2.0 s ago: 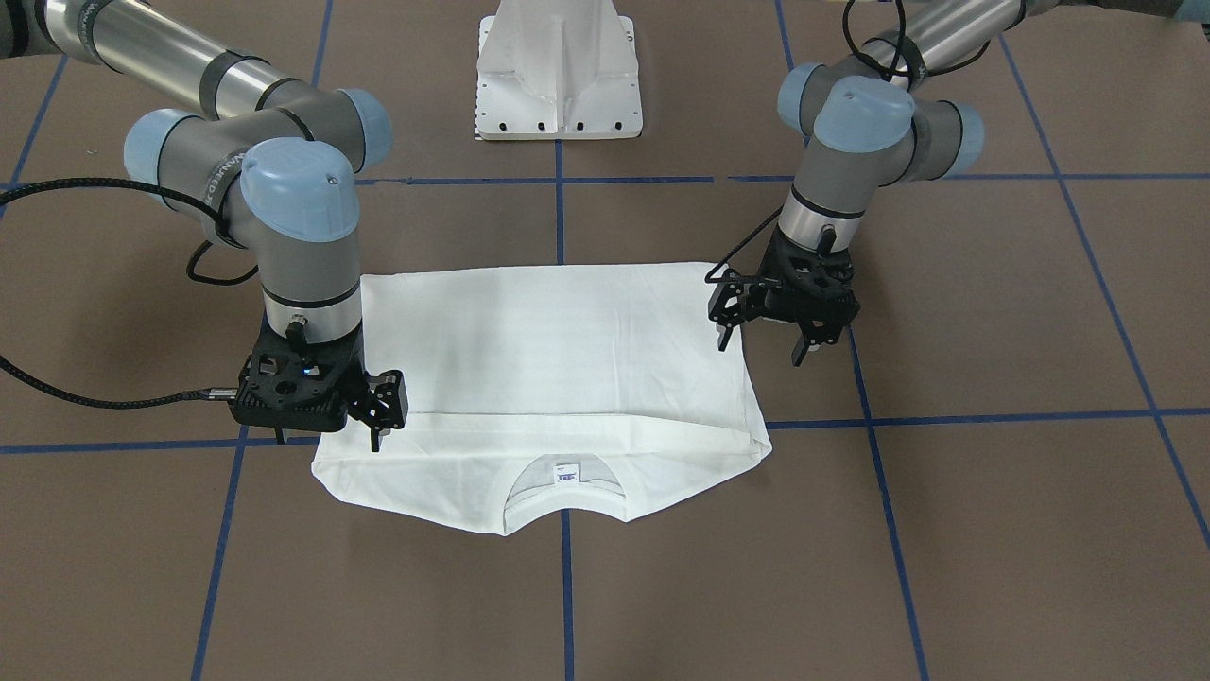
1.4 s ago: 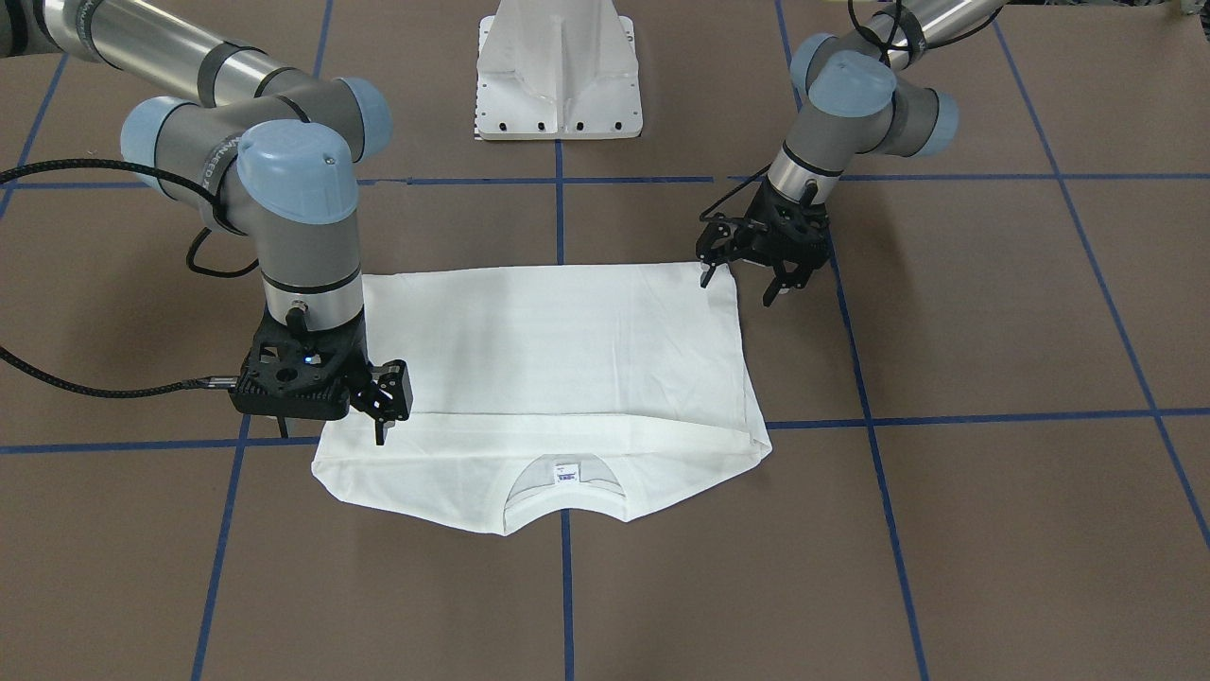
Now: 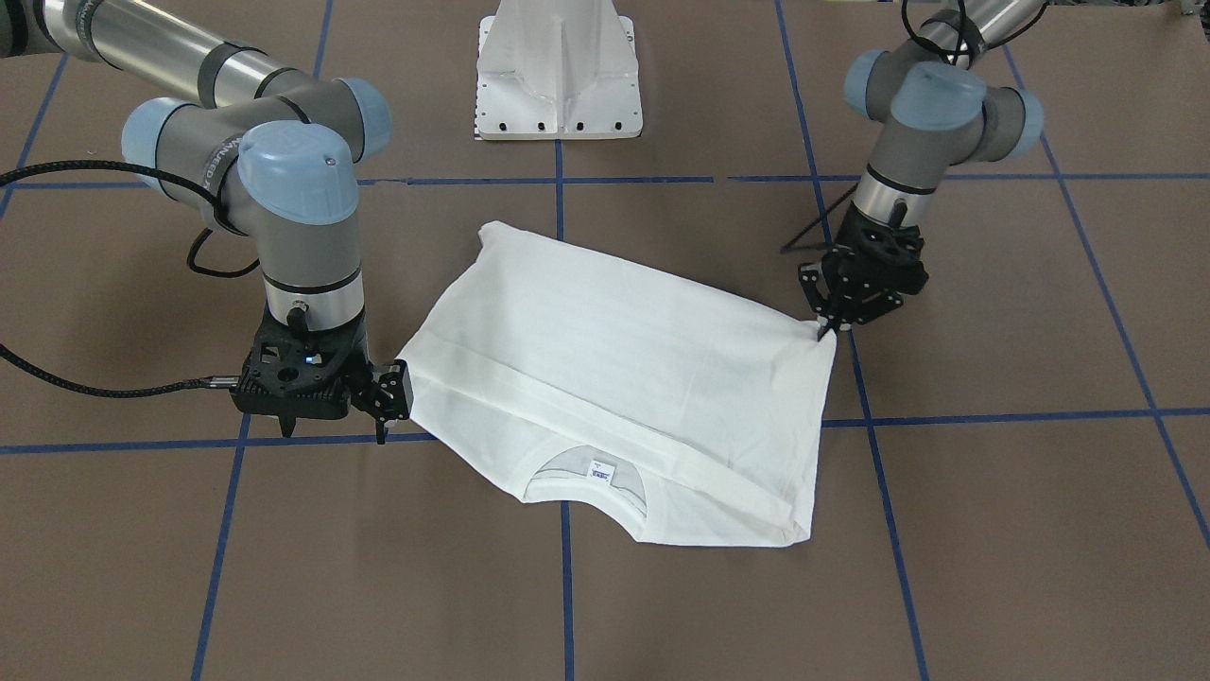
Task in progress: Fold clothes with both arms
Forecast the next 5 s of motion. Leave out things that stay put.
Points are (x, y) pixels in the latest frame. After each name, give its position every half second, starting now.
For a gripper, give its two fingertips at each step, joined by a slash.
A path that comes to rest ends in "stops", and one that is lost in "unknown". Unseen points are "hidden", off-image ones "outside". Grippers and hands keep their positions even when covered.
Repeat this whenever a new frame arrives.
white T-shirt: (626, 392) (680, 458) (706, 487) (713, 492) (713, 492) (713, 492) (713, 492) (709, 491) (704, 489) (667, 469) (606, 434)
robot's left gripper: (824, 344)/(822, 343) (901, 533)/(898, 533) (894, 615)/(883, 613) (924, 550)/(855, 530) (942, 527)/(859, 503) (942, 517)/(861, 495) stops
robot's right gripper: (379, 438)/(294, 432) (387, 434)/(303, 428) (415, 417)/(332, 411) (520, 385)/(448, 370) (588, 377)/(532, 361) (586, 370)/(540, 358) (576, 369)/(536, 359) (557, 367)/(550, 365) (546, 370)/(544, 370) (438, 331)/(436, 331) (432, 245)/(430, 244)

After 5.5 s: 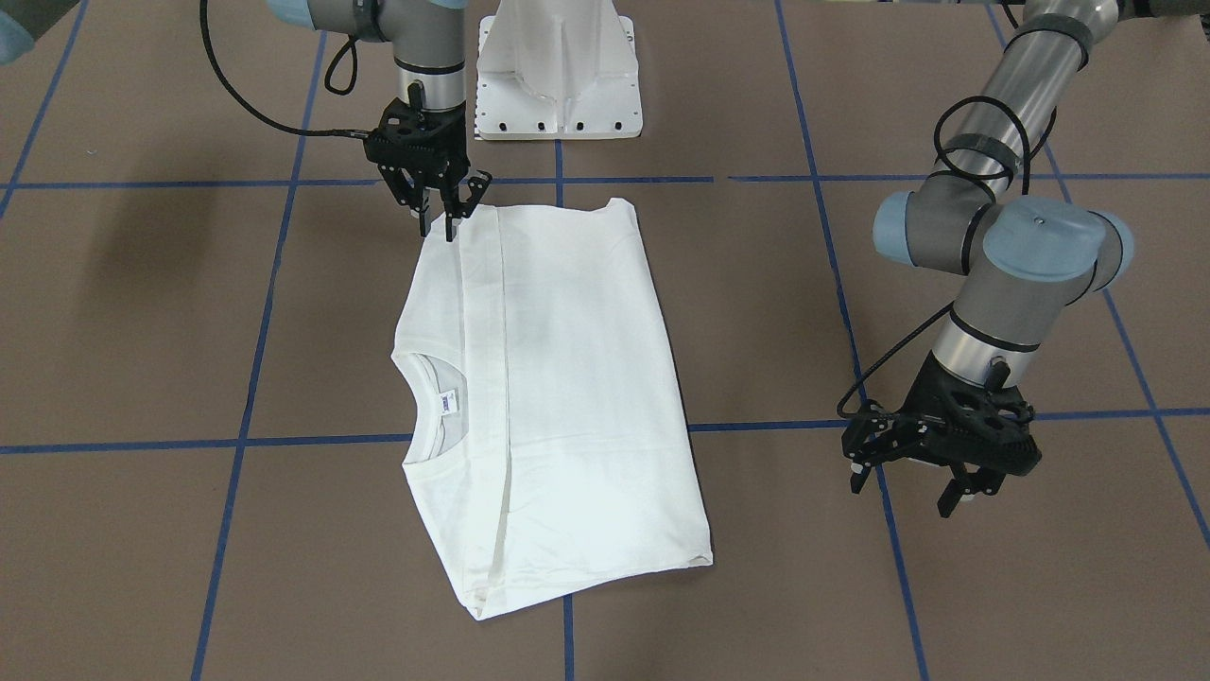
robot's left gripper: (937, 511)/(856, 488) (934, 506)/(853, 483) (930, 503)/(851, 479) (923, 499)/(845, 475) (919, 497)/(841, 473) (916, 496)/(838, 472) (916, 496)/(839, 472) (914, 495)/(837, 472) stops
robot's right gripper: (452, 242)/(424, 237) (482, 323)/(413, 307) (503, 433)/(430, 409) (513, 488)/(443, 465) (519, 502)/(449, 479) (520, 495)/(452, 474) (494, 491)/(424, 477) (412, 505)/(336, 503) (396, 495)/(314, 498) (487, 424)/(413, 415) (505, 373)/(438, 359)

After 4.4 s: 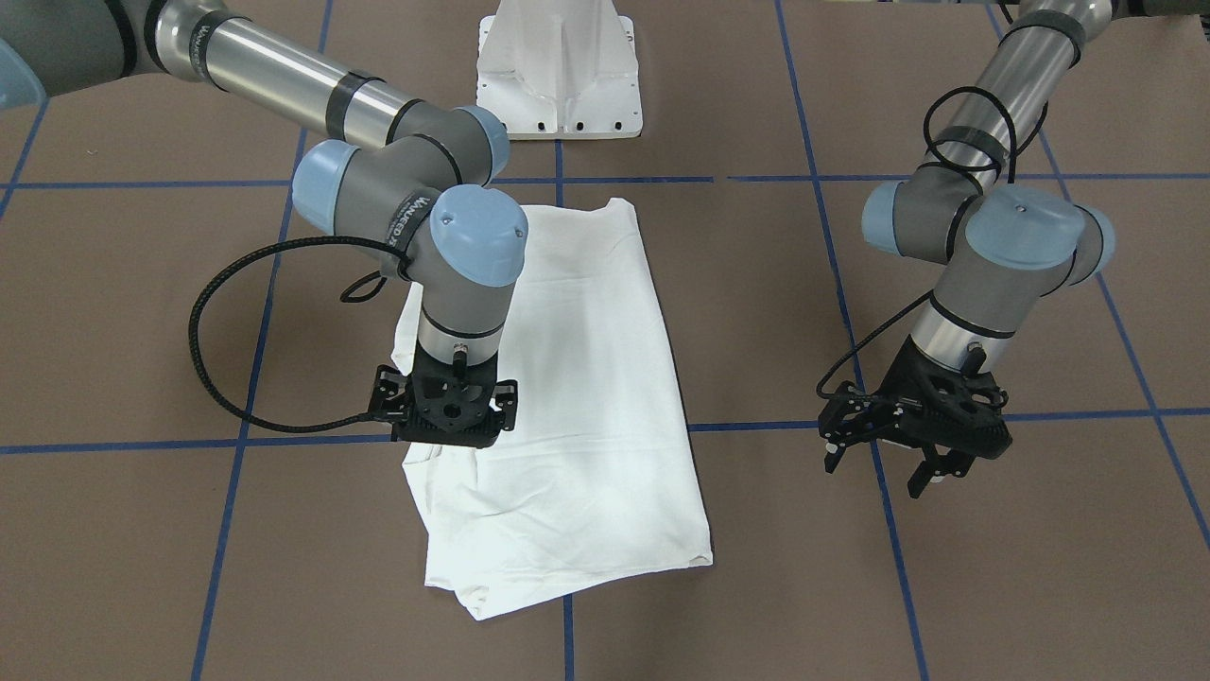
robot's left gripper: (907, 492)/(830, 468) (907, 490)/(831, 467) (906, 489)/(829, 466) (903, 488)/(827, 464) (900, 486)/(825, 463) (813, 429)/(745, 406) (712, 291)/(655, 269) (668, 239)/(615, 228) (647, 225)/(596, 215) (629, 222)/(604, 218) (617, 219)/(614, 219)
robot's right gripper: (475, 442)/(398, 435) (502, 387)/(433, 374) (504, 345)/(440, 331) (461, 336)/(398, 323) (372, 318)/(302, 311) (384, 275)/(305, 274) (373, 245)/(299, 252) (342, 238)/(275, 249) stops

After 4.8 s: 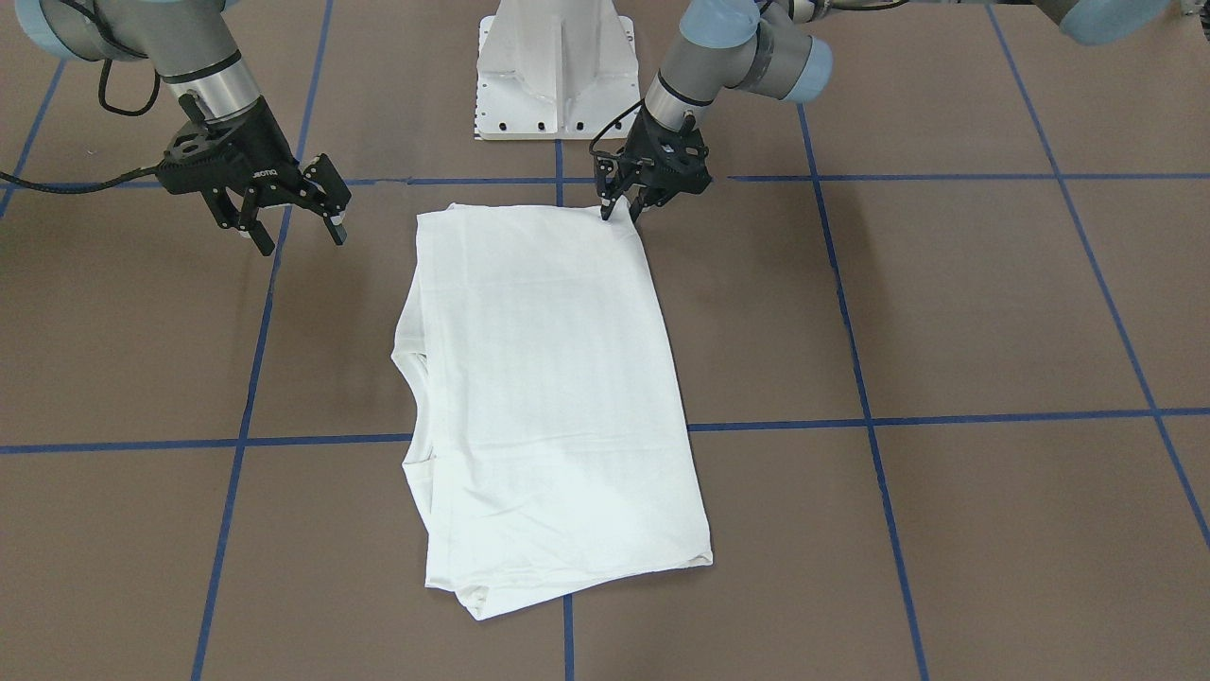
white T-shirt: (546, 403) (546, 403) (546, 403) (546, 403) (546, 403) (546, 403) (546, 403) (546, 403) (546, 402) (548, 383) (553, 316)
robot's left gripper: (625, 221)/(605, 218) (615, 216)/(614, 216) (615, 216)/(614, 216) (616, 218)/(615, 218) (614, 214)/(613, 214) (612, 211)/(611, 211) (611, 210)/(611, 209) (610, 208)/(609, 208) (609, 207)/(609, 206) (612, 197)/(612, 196) (622, 120)/(621, 120)
robot's right gripper: (340, 245)/(274, 254) (363, 243)/(304, 244) (418, 231)/(371, 215) (474, 215)/(437, 190) (473, 220)/(442, 195) (473, 223)/(442, 199) (475, 227)/(446, 204) (476, 231)/(450, 209) (468, 229)/(464, 226) (459, 214)/(458, 214) (459, 124)/(458, 123)

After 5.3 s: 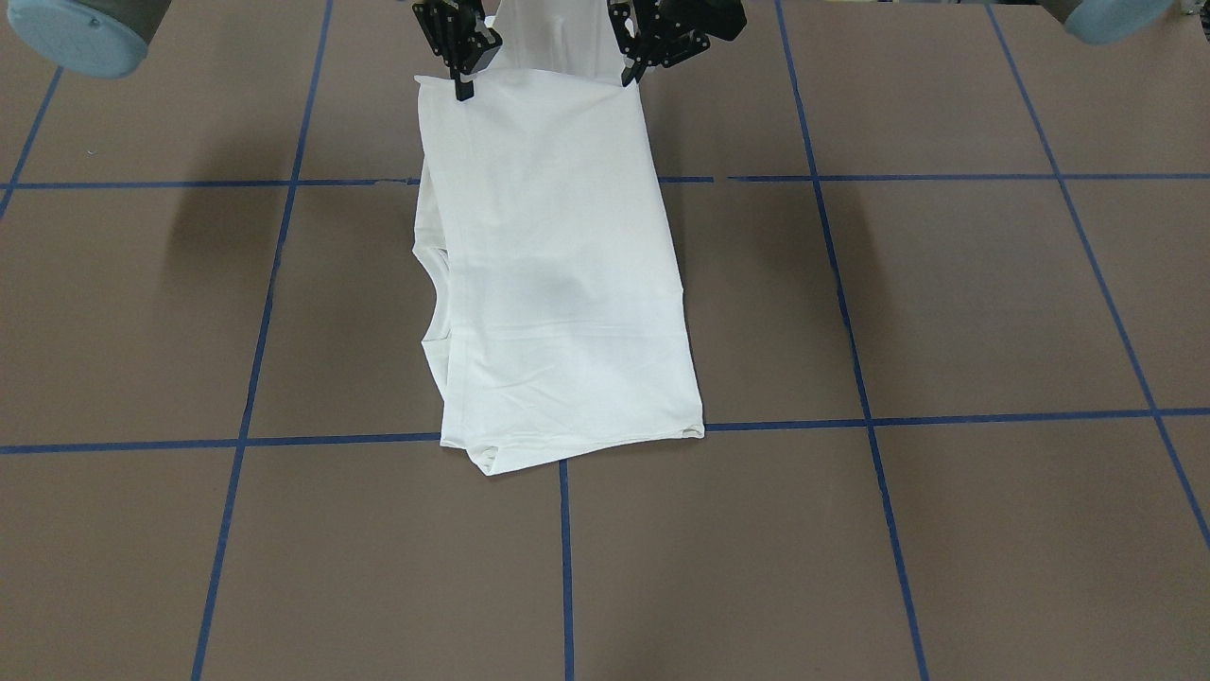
white T-shirt: (556, 274) (560, 308) (565, 342) (569, 362) (574, 379) (577, 390) stops
robot's left gripper: (628, 87)/(627, 87) (638, 147)/(637, 147) (665, 249)/(664, 249) (671, 348)/(670, 348) (678, 398)/(677, 397) (703, 426)/(679, 423) (783, 420)/(709, 403) stops
robot's right gripper: (464, 100)/(462, 99) (471, 164)/(470, 163) (478, 279)/(477, 278) (499, 357)/(498, 356) (504, 402)/(502, 401) (518, 430)/(507, 424) (561, 420)/(508, 395) (565, 416)/(505, 388) (534, 444)/(487, 416) (513, 449)/(486, 431) (491, 448)/(490, 447)

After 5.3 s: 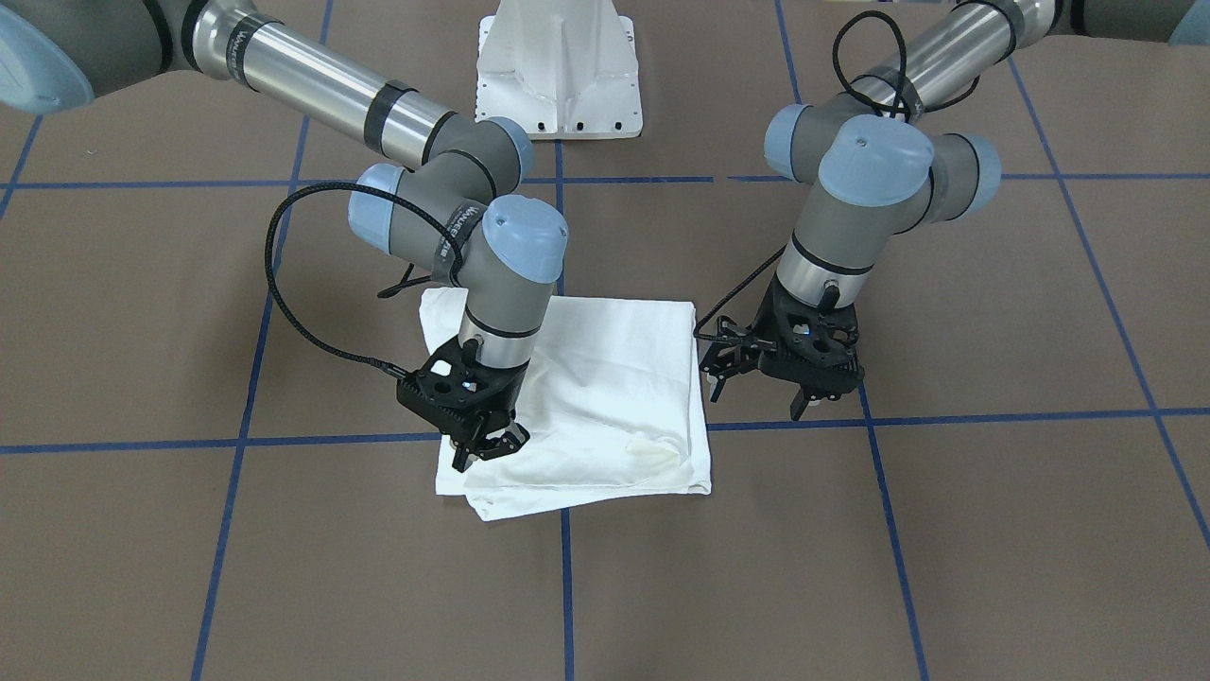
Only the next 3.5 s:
robot's left gripper: (790, 415)/(717, 398) (791, 415)/(717, 398) (794, 415)/(721, 398) (797, 414)/(724, 396) (802, 408)/(729, 390) (802, 406)/(729, 388) (799, 401)/(726, 383) (822, 369)/(749, 349)
robot's right gripper: (462, 466)/(461, 465) (472, 479)/(452, 470) (563, 445)/(494, 420) (589, 388)/(524, 370) (572, 408)/(507, 388) (545, 474)/(478, 452) (551, 501)/(478, 482) (470, 476)/(385, 466)

